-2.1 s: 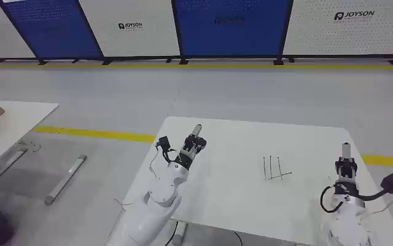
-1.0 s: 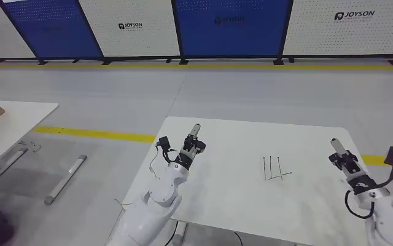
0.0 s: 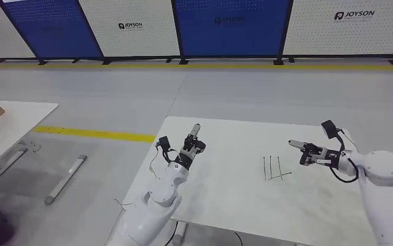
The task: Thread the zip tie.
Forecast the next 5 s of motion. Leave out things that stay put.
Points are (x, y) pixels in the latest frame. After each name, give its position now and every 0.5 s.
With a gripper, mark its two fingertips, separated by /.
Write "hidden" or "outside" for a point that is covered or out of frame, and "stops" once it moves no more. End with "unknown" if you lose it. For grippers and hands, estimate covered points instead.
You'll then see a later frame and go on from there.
robot's right gripper: (289, 142)/(300, 159) (294, 155)/(303, 167) (288, 163)/(302, 171) (283, 163)/(296, 172) (284, 164)/(297, 174) (281, 167)/(296, 177) (281, 167)/(295, 179) (284, 170)/(291, 177) (285, 171)/(289, 175) (287, 173)/(287, 174) (291, 167)/(291, 167)

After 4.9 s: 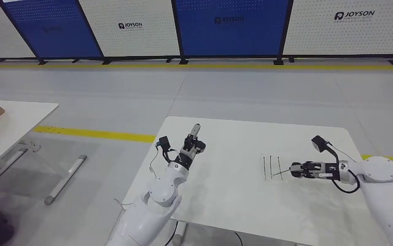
black zip tie: (284, 172) (287, 171) (272, 159) (263, 151) (260, 151) (244, 149) (241, 146) stops
robot's left gripper: (201, 141)/(198, 123) (201, 141)/(198, 123) (201, 141)/(198, 123) (201, 141)/(198, 123) (223, 156)/(236, 145) (228, 158)/(233, 142) (235, 161)/(237, 143) (237, 160)/(238, 141) (240, 159)/(242, 139) (242, 152)/(241, 136) (244, 144)/(244, 144)
robot's right gripper: (289, 169)/(289, 170) (294, 170)/(294, 170) (282, 154)/(282, 154) (273, 151)/(273, 151) (273, 151)/(273, 151) (255, 150)/(255, 150) (252, 149)/(251, 149) (250, 147)/(250, 147) stops

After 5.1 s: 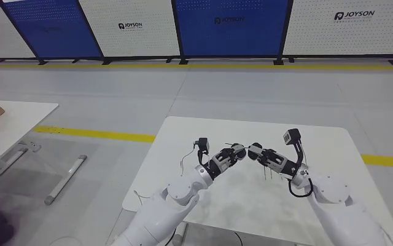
black zip tie: (238, 146) (238, 147) (224, 147) (223, 151) (222, 154) (219, 154) (210, 141) (197, 132) (198, 140) (209, 153) (210, 159)
robot's left gripper: (244, 144)/(244, 144) (243, 145)/(243, 145) (230, 145)/(230, 145) (232, 150)/(232, 150) (227, 156)/(227, 156) (227, 156)/(227, 156) (215, 137)/(215, 137) (202, 132)/(202, 131) (202, 135)/(202, 135) (216, 153)/(216, 153) (215, 158)/(215, 158)
robot's right gripper: (248, 147)/(248, 148) (253, 144)/(249, 152) (281, 139)/(271, 152) (282, 139)/(272, 152) (260, 149)/(266, 157) stops

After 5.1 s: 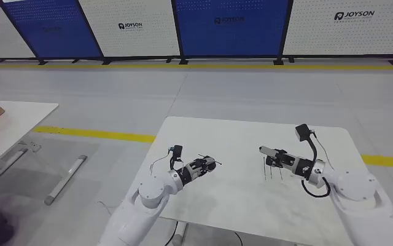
black zip tie: (210, 159) (212, 160) (215, 160) (217, 160) (217, 162) (217, 164) (217, 165) (217, 165) (218, 166) stops
robot's left gripper: (215, 158)/(215, 158) (222, 149)/(222, 149) (220, 154)/(220, 154) (222, 160)/(222, 159) (223, 164)/(223, 164) (223, 164)/(223, 164) (223, 164)/(223, 164) (223, 164)/(223, 164) (225, 165)/(225, 164) stops
robot's right gripper: (260, 149)/(266, 157) (260, 149)/(266, 157) (260, 149)/(266, 157) (260, 149)/(266, 157) (260, 149)/(266, 157) (259, 152)/(278, 155) (253, 158)/(275, 156) (248, 152)/(276, 157) (246, 153)/(273, 157) (246, 153)/(273, 157) (256, 164)/(288, 160)

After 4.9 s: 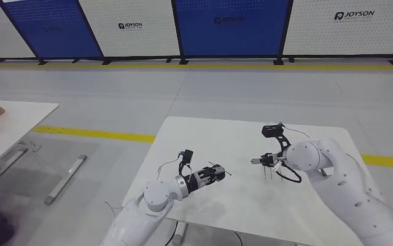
robot's right gripper: (251, 162)/(282, 159) (254, 164)/(285, 161) (257, 164)/(287, 163) (255, 165)/(286, 165) (256, 163)/(286, 165) (263, 166)/(282, 169) (266, 166)/(280, 169) (265, 166)/(279, 169) stops

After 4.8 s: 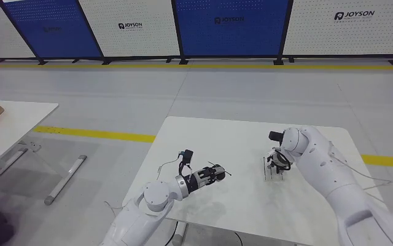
black zip tie: (271, 167) (271, 166) (271, 164) (275, 163) (280, 163) (283, 161) (281, 155) stops
robot's right gripper: (266, 167)/(277, 170) (271, 169)/(271, 169) (269, 166)/(269, 166) (269, 162)/(270, 162) (282, 160)/(282, 160) (282, 163)/(282, 163) (282, 151)/(282, 151) (279, 152)/(279, 152) (279, 152)/(279, 152) (279, 152)/(279, 152) (276, 151)/(276, 151)

